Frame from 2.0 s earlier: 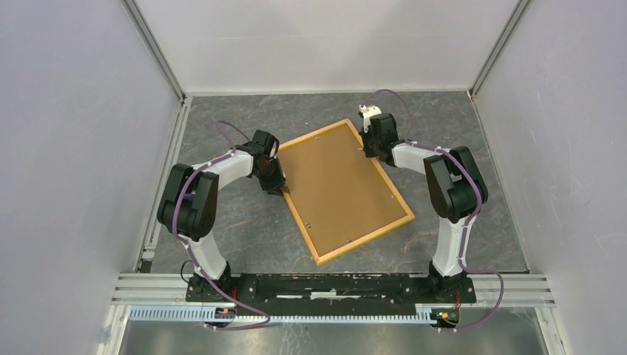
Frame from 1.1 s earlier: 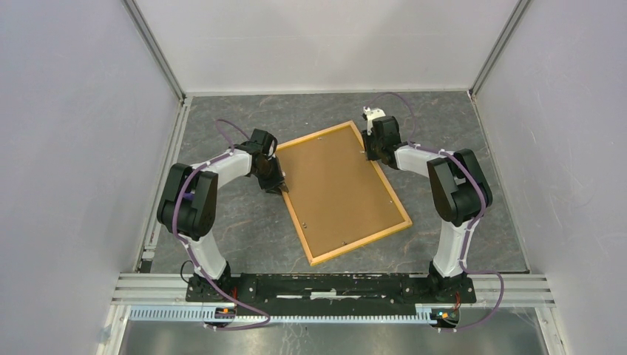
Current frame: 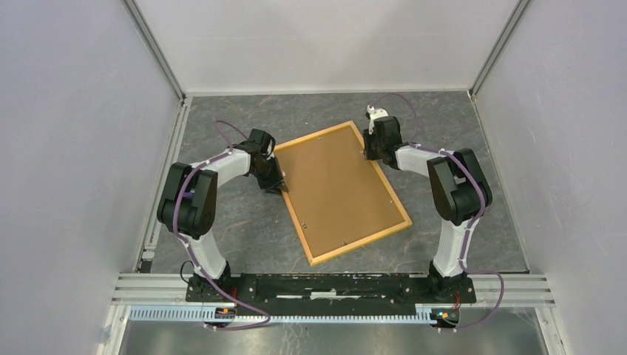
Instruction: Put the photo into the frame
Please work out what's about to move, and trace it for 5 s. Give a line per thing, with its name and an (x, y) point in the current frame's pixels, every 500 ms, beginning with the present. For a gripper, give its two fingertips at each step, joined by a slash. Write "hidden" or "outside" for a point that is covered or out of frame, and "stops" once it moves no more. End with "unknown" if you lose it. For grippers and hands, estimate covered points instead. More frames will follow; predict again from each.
robot's left gripper: (283, 193)/(287, 191) (282, 193)/(290, 189) (286, 173)/(302, 167) (279, 167)/(297, 164) (290, 237)/(308, 228) (302, 233)/(313, 219) (309, 231)/(311, 228) (291, 218)/(294, 216) (270, 213)/(274, 212) stops
robot's right gripper: (367, 151)/(372, 150) (370, 153)/(373, 152) (380, 174)/(391, 172) (388, 180)/(388, 180) (387, 192)/(387, 192) (382, 194)/(400, 205) (394, 197)/(416, 205) (391, 163)/(419, 158) (390, 171)/(414, 166) (393, 184)/(409, 183) (390, 185)/(406, 184)

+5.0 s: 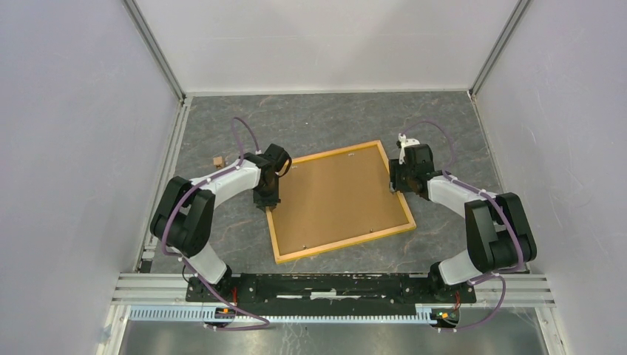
yellow wooden picture frame: (335, 199) (335, 199) (335, 199) (335, 199) (337, 197) (341, 193) (341, 193) (338, 184) (331, 177) (332, 177) (337, 179)
robot's left gripper: (266, 210)/(270, 210) (266, 210)/(270, 210) (266, 210)/(270, 210) (266, 210)/(270, 210) (256, 208)/(283, 203) (286, 246)/(309, 237) (311, 250)/(322, 233) (299, 225)/(304, 217) (286, 212)/(299, 201) (294, 215)/(304, 205) (303, 206)/(304, 206)
robot's right gripper: (391, 185)/(404, 184) (390, 187)/(403, 185) (398, 186)/(398, 186) (398, 188)/(398, 188) (404, 188)/(404, 188) (407, 190)/(407, 190) (407, 190)/(407, 190) (399, 189)/(399, 189) (381, 210)/(390, 208) (379, 188)/(396, 184) (385, 187)/(403, 183)

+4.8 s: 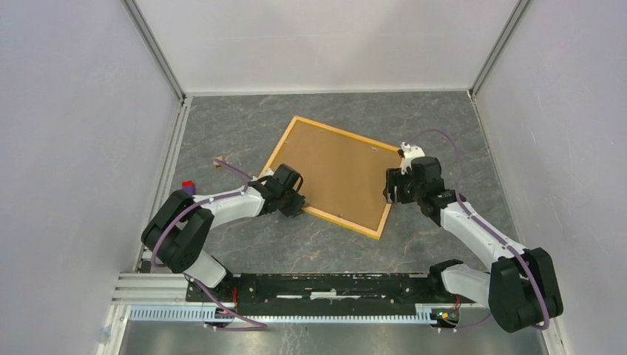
yellow wooden picture frame: (334, 175) (342, 189) (340, 196) stops
robot's left gripper: (304, 209)/(306, 207) (295, 204)/(295, 204) (284, 199)/(284, 199) stops
robot's right gripper: (384, 192)/(403, 188) (386, 185)/(407, 181) (390, 185)/(414, 181) (385, 197)/(404, 194) (384, 206)/(403, 202) (384, 206)/(403, 202) (383, 208)/(403, 204) (382, 208)/(402, 203) (382, 207)/(401, 202) (384, 208)/(400, 204) (388, 207)/(394, 206)

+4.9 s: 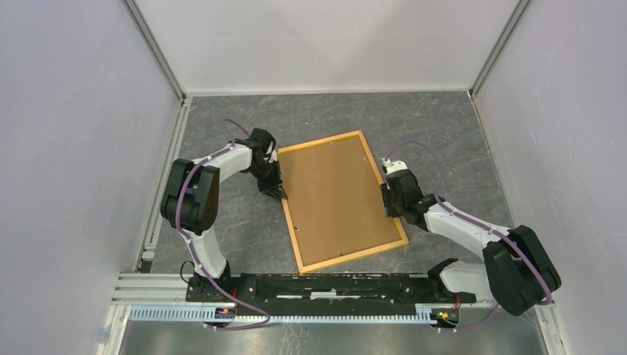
robot's right gripper: (387, 207)/(395, 205) (386, 208)/(399, 206) (391, 208)/(394, 208) (386, 209)/(400, 206) (366, 166)/(390, 160) (371, 163)/(394, 159) (367, 163)/(387, 159) (367, 160)/(385, 158) (368, 159)/(379, 157) (373, 158)/(376, 158) (373, 158)/(376, 157)

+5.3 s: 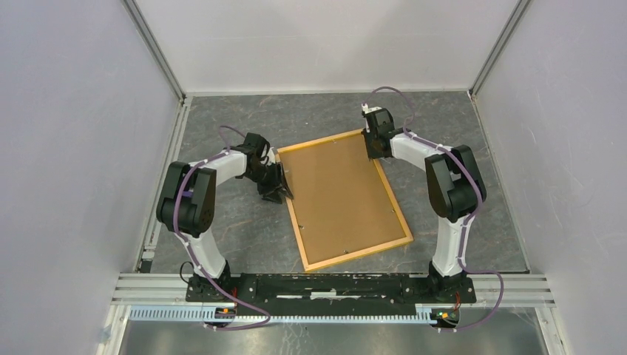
yellow wooden picture frame: (340, 197) (340, 197) (340, 197) (340, 197) (341, 193) (342, 185) (342, 174) (334, 166) (318, 164) (297, 168) (287, 161)
robot's left gripper: (282, 201)/(292, 197) (256, 166)/(277, 160) (215, 168)/(242, 157) (216, 172)/(243, 162) (220, 171)/(247, 162) (254, 177)/(276, 168) (297, 197)/(307, 184) (309, 187)/(311, 183) (287, 168)/(292, 166) (263, 152)/(269, 153) (270, 139)/(277, 141)
robot's right gripper: (374, 154)/(378, 153) (367, 159)/(390, 150) (309, 230)/(329, 216) (300, 251)/(313, 240) (304, 245)/(306, 245) (319, 234)/(319, 234) (321, 217)/(321, 217) (320, 209)/(325, 206) (330, 199)/(355, 180) (340, 192)/(367, 179) (333, 188)/(351, 190)

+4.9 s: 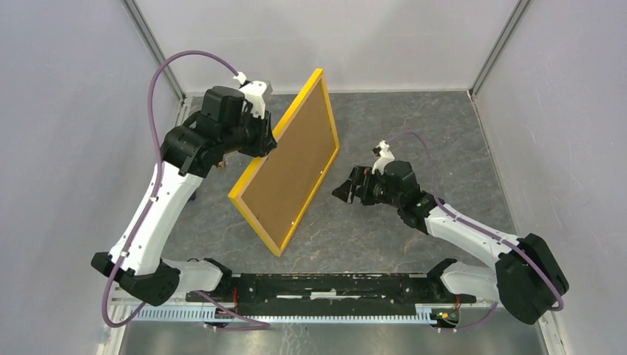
yellow wooden picture frame: (288, 163) (298, 162) (313, 164) (328, 167) (338, 168) (338, 178) (357, 190) (380, 193) (401, 174) (417, 148) (415, 156)
robot's left gripper: (269, 142)/(275, 143) (291, 141)/(297, 144) (305, 149)/(310, 153) (328, 156)/(335, 160) (354, 163)/(361, 167) (352, 174)/(374, 190) (298, 141)/(327, 156) (290, 150)/(315, 159) (311, 159)/(334, 173) stops
robot's right gripper: (333, 192)/(352, 192) (332, 151)/(345, 159) (340, 103)/(359, 115) (347, 123)/(369, 133) (351, 137)/(366, 145) (363, 156)/(368, 160) (395, 179)/(400, 183) (418, 180)/(423, 184) (436, 174)/(442, 179) (455, 144)/(461, 150) (463, 164)/(486, 177)

